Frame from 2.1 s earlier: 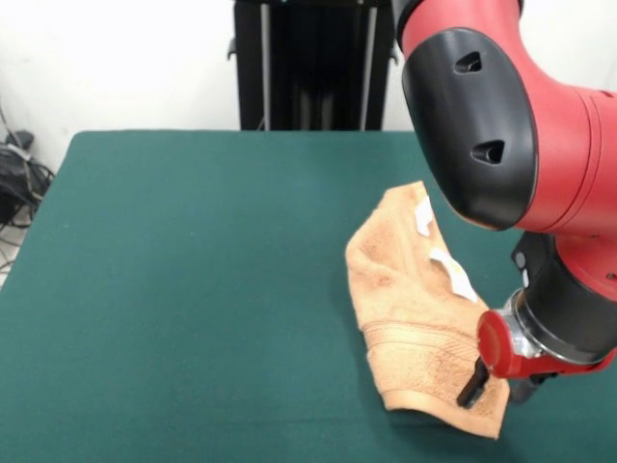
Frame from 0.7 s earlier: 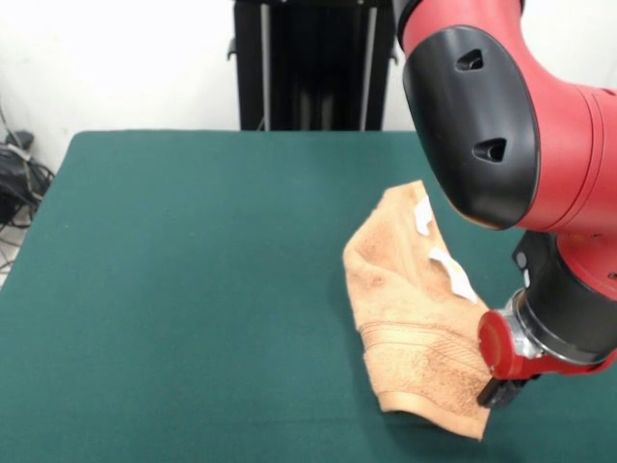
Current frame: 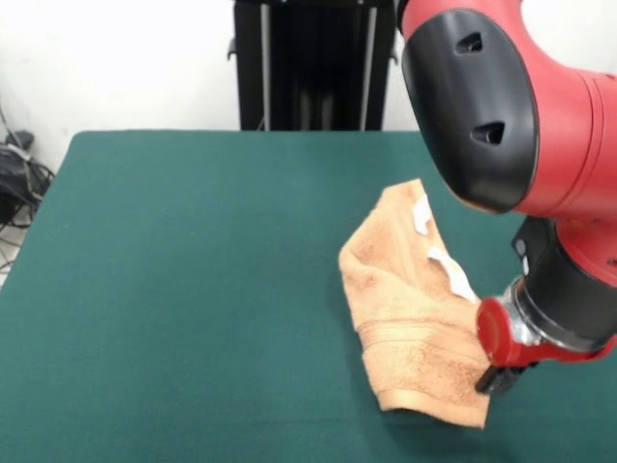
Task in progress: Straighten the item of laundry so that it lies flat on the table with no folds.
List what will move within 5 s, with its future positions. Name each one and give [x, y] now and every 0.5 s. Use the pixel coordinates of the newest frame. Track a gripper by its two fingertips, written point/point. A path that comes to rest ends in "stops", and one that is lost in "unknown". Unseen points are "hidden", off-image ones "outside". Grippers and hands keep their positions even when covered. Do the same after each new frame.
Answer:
gripper: [496, 397]/[496, 397] [496, 340]/[496, 340] [514, 291]/[514, 291] [516, 275]/[516, 275] [511, 292]/[511, 292] [501, 305]/[501, 305] [496, 306]/[496, 306] [512, 306]/[473, 307] [510, 306]/[471, 307] [507, 308]/[469, 310] [497, 320]/[460, 322]

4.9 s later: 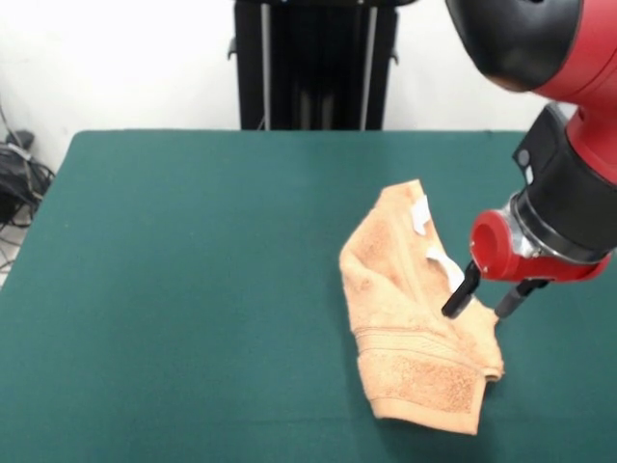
gripper: [497, 318]/[460, 320] [502, 332]/[467, 336] [503, 334]/[469, 338] [494, 340]/[462, 344] [483, 345]/[453, 350] [477, 351]/[447, 355] [474, 343]/[443, 345] [487, 332]/[455, 333] [489, 328]/[456, 329] [487, 334]/[454, 334] [494, 353]/[460, 354]

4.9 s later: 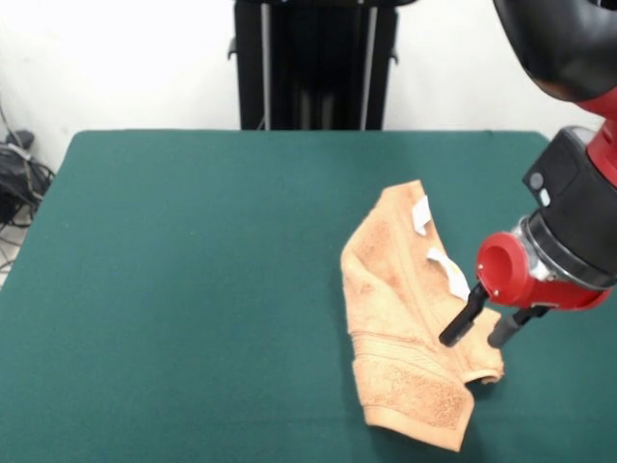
gripper: [492, 347]/[458, 348] [499, 365]/[465, 366] [497, 367]/[463, 368] [499, 375]/[465, 376] [505, 389]/[471, 390] [496, 391]/[462, 392] [478, 388]/[443, 388] [474, 396]/[440, 396] [466, 399]/[433, 400] [463, 399]/[430, 399] [457, 395]/[425, 396]

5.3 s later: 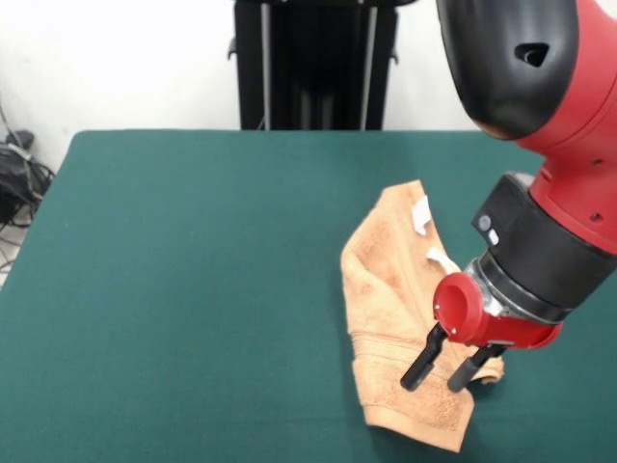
gripper: [451, 392]/[419, 393] [453, 392]/[420, 393] [458, 392]/[424, 392] [472, 380]/[439, 380] [513, 373]/[483, 374] [516, 374]/[486, 376] [486, 382]/[457, 383] [473, 381]/[446, 381] [477, 380]/[450, 380] stops

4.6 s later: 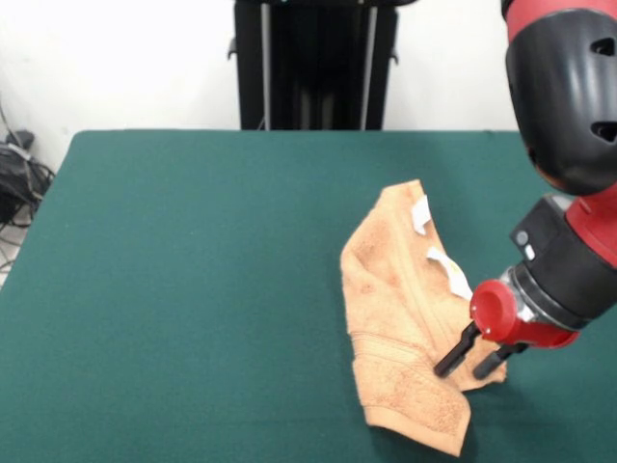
gripper: [476, 380]/[449, 380] [482, 385]/[455, 385] [482, 392]/[455, 392] [478, 393]/[451, 392] [478, 393]/[451, 392] [478, 393]/[451, 392] [478, 393]/[451, 392] [478, 393]/[451, 392] [478, 394]/[451, 394] [471, 397]/[443, 397] [461, 401]/[432, 400]

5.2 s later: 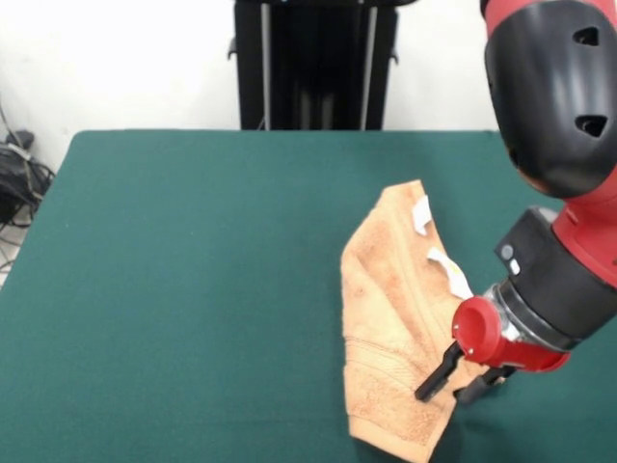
gripper: [461, 405]/[431, 404] [476, 415]/[446, 414] [484, 423]/[454, 422] [481, 428]/[452, 428] [484, 441]/[457, 442] [485, 438]/[459, 439] [486, 437]/[460, 438] [479, 437]/[454, 438] [473, 437]/[449, 438] [463, 436]/[439, 437] [462, 436]/[438, 436]

